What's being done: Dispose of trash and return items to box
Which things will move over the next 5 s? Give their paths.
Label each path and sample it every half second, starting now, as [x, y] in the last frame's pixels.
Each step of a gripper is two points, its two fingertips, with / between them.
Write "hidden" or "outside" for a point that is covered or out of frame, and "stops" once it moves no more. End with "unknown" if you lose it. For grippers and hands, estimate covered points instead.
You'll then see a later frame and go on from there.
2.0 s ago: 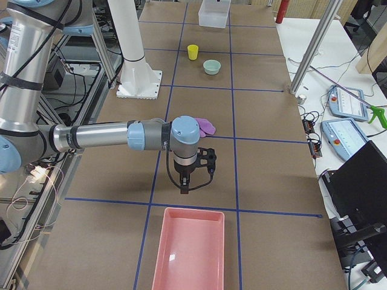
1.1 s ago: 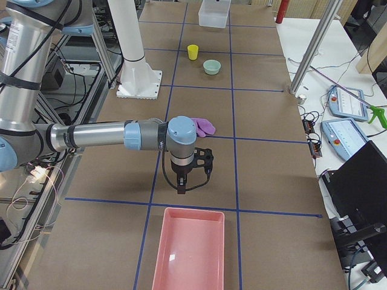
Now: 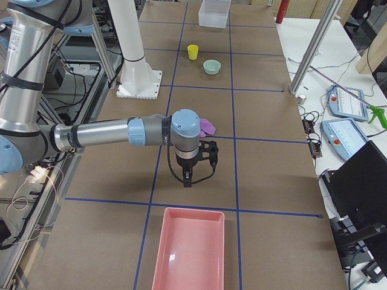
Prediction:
yellow cup: [193, 52] [193, 52] [193, 52] [193, 52] [193, 52] [196, 47] [200, 40] [204, 33] [210, 23] [216, 13] [220, 7]
left gripper: [187, 187]/[187, 182] [191, 174]/[191, 169] [195, 160]/[195, 156] [196, 153]/[197, 149] [196, 152]/[197, 148] [196, 147]/[197, 143] [196, 140]/[197, 137] [196, 134]/[197, 131] [195, 130]/[195, 126] stops
right gripper: outside outside outside [200, 38]/[200, 36] [194, 47]/[194, 45] [196, 43]/[196, 42] [200, 36]/[200, 35] [204, 29]/[204, 28] [210, 20]/[210, 18] [216, 9]/[216, 8] [220, 4]/[220, 3]

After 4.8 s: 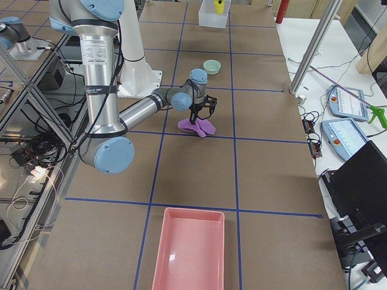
purple cloth: [197, 127] [198, 140] [199, 153] [191, 180] [186, 213] [183, 247] [180, 259] [182, 263] stops
left gripper: [192, 124]/[193, 121] [197, 133]/[197, 131] [201, 142]/[201, 140] [197, 169]/[197, 167] [193, 205]/[193, 202] [191, 242]/[191, 239] [188, 256]/[188, 253] [197, 259]/[197, 253] [213, 227]/[213, 222] [216, 215]/[216, 210] [216, 207]/[216, 202]
right gripper: [220, 4]/[220, 2] [220, 4]/[220, 3] [220, 5]/[220, 4] [221, 7]/[221, 6] [223, 9]/[223, 8] [225, 11]/[225, 10] outside [219, 27]/[219, 25] [212, 50]/[212, 48] [211, 58]/[211, 56] [211, 64]/[211, 62]

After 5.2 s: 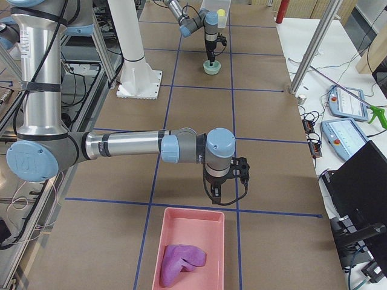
mint green bowl: [212, 67] [219, 50] [224, 31] [224, 14] [220, 10] [215, 6] [214, 6] [214, 9] stops
left gripper: [216, 204]/[216, 199] [215, 186]/[215, 181] [214, 168]/[214, 164] [211, 154]/[211, 150] [210, 150]/[211, 146] [209, 145]/[210, 141] [209, 143]/[209, 139] [209, 142]/[209, 139] [207, 145]/[208, 141] [204, 153]/[204, 148] [203, 160]/[204, 156]
right gripper: [211, 66]/[211, 64] [218, 47]/[218, 45] [223, 27]/[223, 26] [224, 10]/[224, 9] [220, 7]/[220, 6] [217, 4]/[217, 2] [216, 3]/[216, 1] [216, 3]/[216, 1] [216, 3]/[216, 1] outside outside

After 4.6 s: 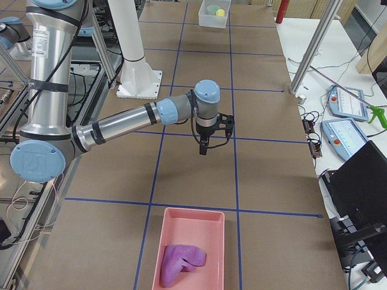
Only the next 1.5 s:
left gripper: [203, 155]/[203, 150] [203, 162]/[204, 158] [204, 169]/[204, 165] [204, 176]/[205, 172]

